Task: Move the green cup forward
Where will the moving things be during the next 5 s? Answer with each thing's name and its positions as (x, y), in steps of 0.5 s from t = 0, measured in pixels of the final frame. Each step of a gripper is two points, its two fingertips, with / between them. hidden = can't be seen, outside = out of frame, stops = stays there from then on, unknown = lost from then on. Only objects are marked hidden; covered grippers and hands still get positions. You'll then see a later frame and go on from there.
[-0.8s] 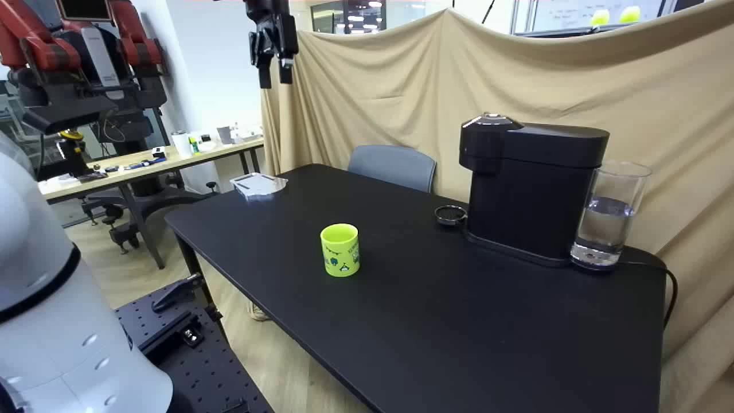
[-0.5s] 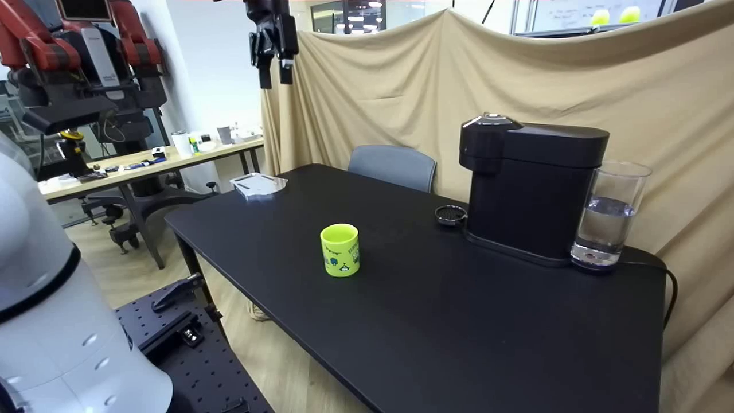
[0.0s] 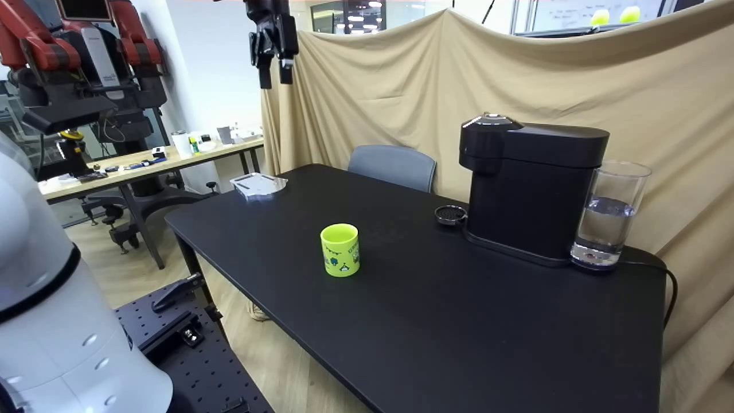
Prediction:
green patterned cup: (341, 250) (341, 250) (341, 250) (341, 250) (341, 250) (341, 250) (341, 250) (341, 250) (342, 249) (355, 241) (380, 230)
black two-finger gripper: (265, 88)/(287, 83) (293, 111)/(316, 111) (313, 143)/(335, 147) (321, 187)/(338, 197) (323, 203)/(340, 215) (325, 213)/(342, 225) (325, 223)/(342, 235) (329, 235)/(338, 242) (333, 237)/(336, 240) (345, 228)/(348, 231) (370, 217)/(373, 219)

